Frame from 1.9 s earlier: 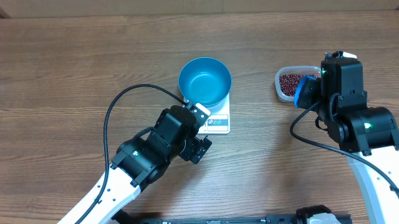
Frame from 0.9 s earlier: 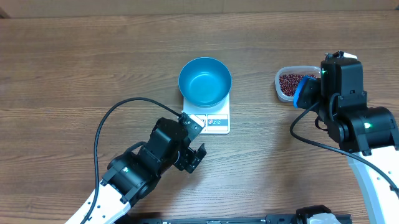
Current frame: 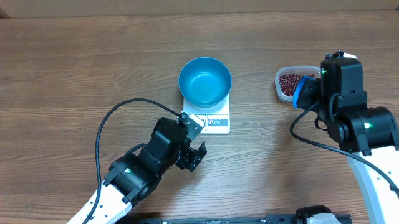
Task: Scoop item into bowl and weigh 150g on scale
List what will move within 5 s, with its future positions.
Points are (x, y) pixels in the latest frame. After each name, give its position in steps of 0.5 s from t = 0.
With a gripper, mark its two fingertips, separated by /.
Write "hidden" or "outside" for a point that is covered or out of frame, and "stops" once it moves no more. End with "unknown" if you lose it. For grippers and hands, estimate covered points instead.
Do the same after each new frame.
blue measuring scoop: (305, 92) (305, 92) (305, 92) (307, 88) (310, 79) (313, 70) (305, 68) (300, 71) (308, 75) (308, 81) (307, 84)
robot's right gripper: (314, 88)/(314, 88) (313, 88)/(313, 88) (313, 88)/(313, 88) (313, 88)/(313, 88) (321, 82)/(321, 82) (320, 66)/(320, 66) (315, 65)/(315, 65) (308, 69)/(308, 69) (312, 68)/(312, 68) (306, 71)/(306, 71) (296, 74)/(296, 74)

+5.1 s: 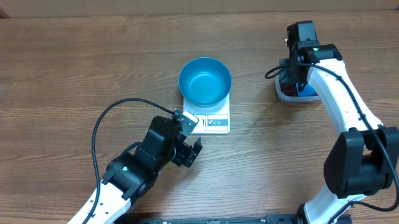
blue measuring scoop: (307, 84) (306, 84) (306, 83) (305, 83) (306, 83) (307, 83) (309, 80) (310, 76) (308, 64) (279, 53) (245, 49)
robot's right gripper: (295, 75)/(295, 75) (299, 73)/(299, 73) (304, 74)/(304, 74) (311, 78)/(311, 78) (317, 82)/(317, 82) (321, 83)/(321, 83) (329, 82)/(329, 82) (330, 78)/(330, 78) (328, 68)/(328, 68) (308, 56)/(308, 56) (264, 47)/(264, 47)

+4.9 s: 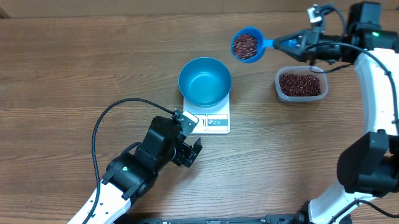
blue measuring scoop: (251, 44) (222, 66) (210, 77) (211, 77) (212, 76) (211, 76) (211, 76) (224, 60) (280, 30) (311, 39) (311, 62)
robot's right gripper: (275, 44)/(275, 44) (231, 63)/(231, 63) (218, 74)/(218, 74) (218, 71)/(218, 71) (215, 72)/(215, 72) (215, 72)/(215, 72) (216, 71)/(216, 70) (218, 65)/(218, 65) (270, 38)/(270, 38) (334, 44)/(334, 44) (310, 68)/(310, 68)

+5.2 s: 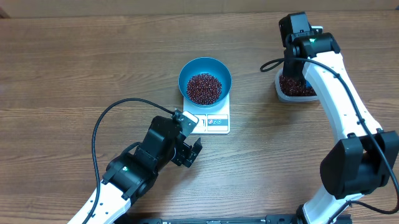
blue measuring scoop: (305, 73) (303, 84) (298, 85) (295, 86) (294, 85) (298, 84) (300, 83) (305, 79) (306, 70) (287, 62) (257, 57)
robot's right gripper: (309, 70)/(309, 70) (304, 79)/(304, 79) (293, 83)/(293, 83) (284, 84)/(284, 84) (285, 81)/(285, 81) (299, 79)/(299, 79) (304, 82)/(304, 82) (317, 79)/(317, 79) (324, 74)/(324, 74) (320, 62)/(320, 62) (277, 62)/(277, 62)

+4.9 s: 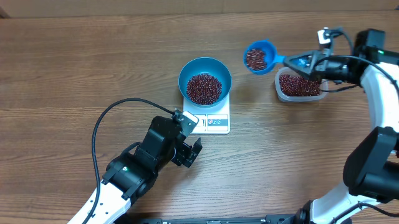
blue measuring scoop: (263, 57) (233, 54) (220, 66) (220, 69) stops
robot's right gripper: (283, 62)/(283, 62) (253, 58)/(253, 58) (230, 69)/(230, 69) (228, 73)/(228, 73) (224, 75)/(224, 75) (224, 75)/(224, 75) (225, 75)/(225, 75) (225, 74)/(225, 74) (221, 75)/(221, 75) stops

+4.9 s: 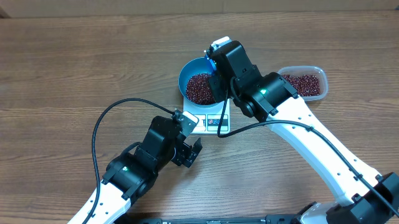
blue measuring scoop: (218, 68) (218, 68) (218, 68) (219, 68) (219, 68) (219, 68) (220, 68) (220, 68) hidden hidden (300, 83)
robot's right gripper: (221, 75)/(221, 75) (221, 75)/(221, 75) (221, 75)/(221, 75) (223, 74)/(223, 74) (223, 74)/(223, 74) (223, 74)/(223, 74) (223, 74)/(223, 74) (220, 76)/(220, 76) (239, 62)/(239, 62) (306, 65)/(306, 65) (296, 79)/(296, 79)

